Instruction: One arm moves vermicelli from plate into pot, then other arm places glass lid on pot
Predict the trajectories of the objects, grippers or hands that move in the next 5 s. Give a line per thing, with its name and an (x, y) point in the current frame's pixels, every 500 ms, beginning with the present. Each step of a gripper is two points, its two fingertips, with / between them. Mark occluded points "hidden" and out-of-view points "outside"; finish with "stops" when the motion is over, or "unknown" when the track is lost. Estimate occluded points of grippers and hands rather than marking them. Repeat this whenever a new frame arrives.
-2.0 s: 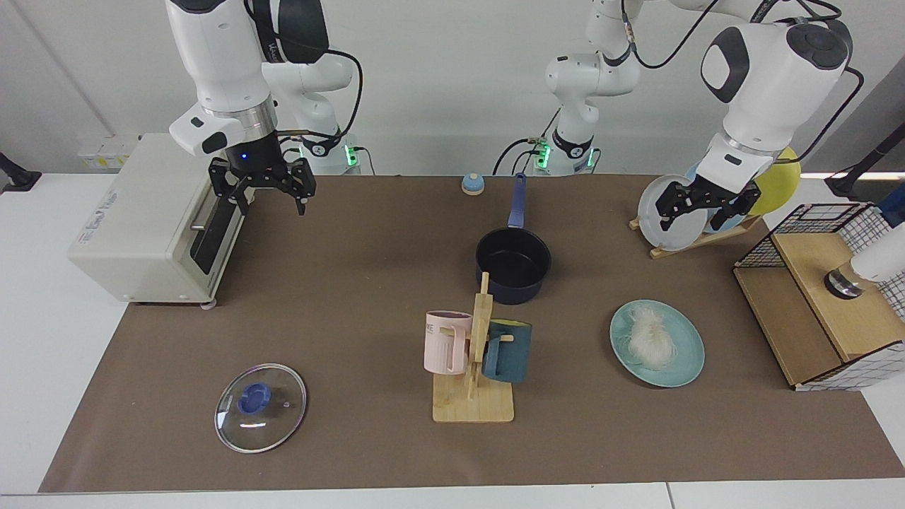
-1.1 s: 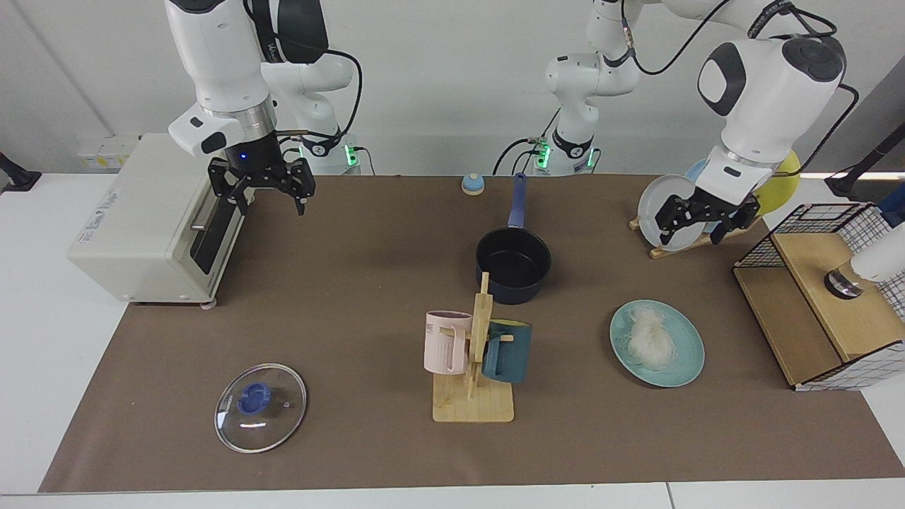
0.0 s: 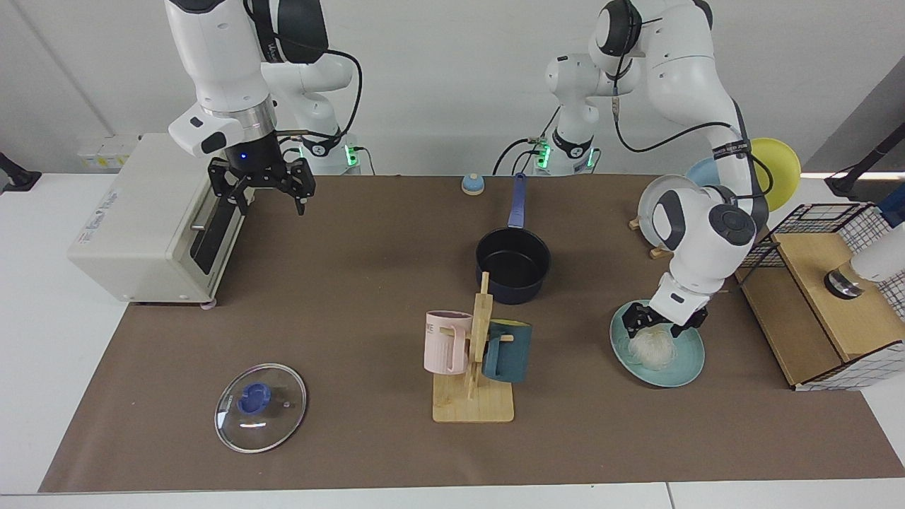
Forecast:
white vermicelli bundle: (651, 338) (651, 341) (654, 343) (655, 320) (615, 285) (551, 265) (518, 259) (509, 261) stops
glass lid with blue knob: (262, 407) (262, 407) (262, 407) (262, 407) (262, 407) (262, 407) (262, 407) (262, 407) (262, 407) (258, 408) (273, 369)
robot's left gripper: (632, 334)/(672, 333) (627, 335)/(665, 335) (636, 337)/(655, 338) (637, 313)/(658, 315) (602, 269)/(622, 272) (528, 254)/(547, 254) (505, 253)/(522, 253) (496, 257)/(512, 258) (495, 257)/(531, 256) (574, 259)/(616, 260) (648, 227)/(694, 226)
robot's right gripper: (249, 213)/(301, 213) (249, 213)/(301, 213) (249, 213)/(301, 213) (247, 213)/(299, 213) (241, 211)/(294, 211) (223, 243)/(276, 245) (241, 357)/(290, 357) (223, 399)/(271, 400) (231, 407)/(277, 407) (240, 410)/(270, 409) (251, 375)/(283, 373)

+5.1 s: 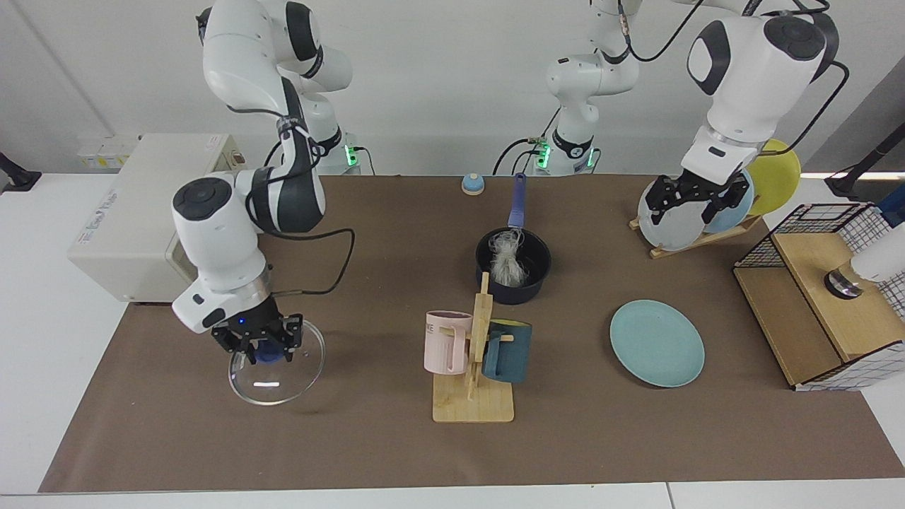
glass lid with blue knob: (276, 361) (353, 266) (449, 223) (500, 232) (510, 254) stops
robot's right gripper: (259, 359)/(291, 356) (342, 246)/(371, 246) (436, 210)/(464, 211) (492, 231)/(518, 233) (502, 249)/(527, 250) stops

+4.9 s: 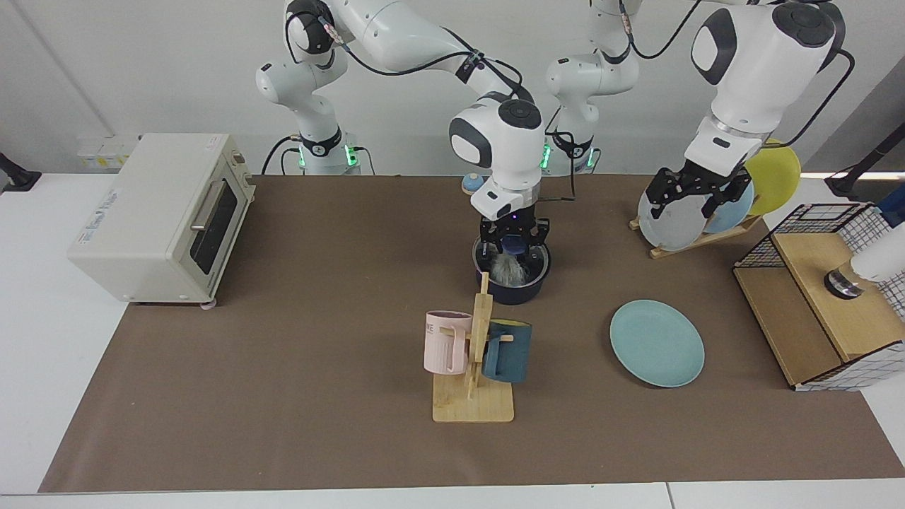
robot's right gripper: (501, 253)/(526, 255) (503, 253)/(527, 254) (503, 253)/(528, 254) (504, 252)/(527, 254) (497, 248)/(536, 250) (501, 256)/(540, 257) (494, 268)/(532, 270) (490, 276)/(528, 279) (489, 276)/(527, 279) (491, 274)/(530, 276) (464, 243)/(506, 246)

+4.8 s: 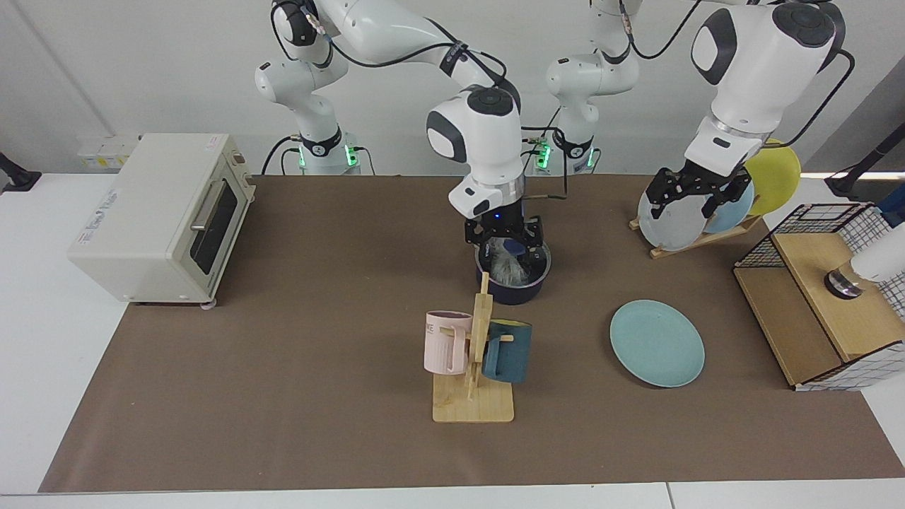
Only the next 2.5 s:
robot's right gripper: (485, 255)/(526, 257) (400, 231)/(444, 237) (302, 212)/(351, 216) (265, 219)/(316, 216) (255, 219)/(306, 217) (254, 219)/(305, 217)

